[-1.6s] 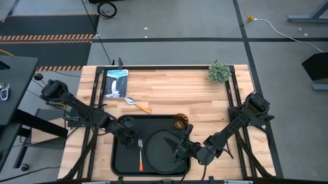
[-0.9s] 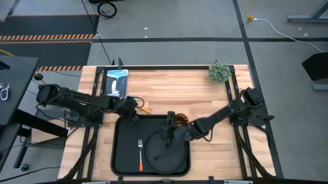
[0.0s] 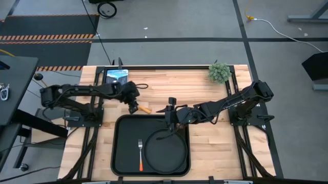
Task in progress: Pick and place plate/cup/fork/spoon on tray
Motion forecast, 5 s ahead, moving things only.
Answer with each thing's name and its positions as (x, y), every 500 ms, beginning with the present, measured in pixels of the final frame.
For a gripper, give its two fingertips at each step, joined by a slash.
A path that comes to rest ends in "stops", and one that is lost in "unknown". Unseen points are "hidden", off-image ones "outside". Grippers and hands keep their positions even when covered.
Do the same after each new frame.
spoon with orange handle: (138, 105) (138, 105) (138, 106) (138, 105) (138, 102) (137, 122) (133, 146) (132, 153) stops
robot's left gripper: (136, 100)/(138, 105) (137, 102)/(137, 108) (136, 103)/(135, 108) (136, 105)/(135, 106) (138, 98)/(137, 99) (136, 117)/(135, 118) (131, 143)/(130, 144) (130, 150)/(129, 150) (134, 150)/(129, 151) (128, 139)/(127, 140) (127, 122)/(127, 123)
robot's right gripper: (156, 120)/(157, 113) (156, 121)/(157, 114) (157, 123)/(157, 116) (158, 125)/(158, 118) (159, 126)/(159, 119) (170, 121)/(171, 114) (170, 121)/(171, 114) (169, 122)/(170, 114) (169, 122)/(170, 114) (173, 119)/(174, 112) (180, 114)/(181, 109)

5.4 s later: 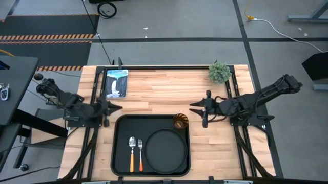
robot's left gripper: (122, 108)/(122, 108) (121, 103)/(121, 103) (124, 111)/(124, 111) (124, 115)/(124, 115) (124, 118)/(123, 119) stops
robot's right gripper: (189, 110)/(189, 106) (196, 106)/(196, 104) (199, 102)/(199, 101) (201, 93)/(201, 92) stops

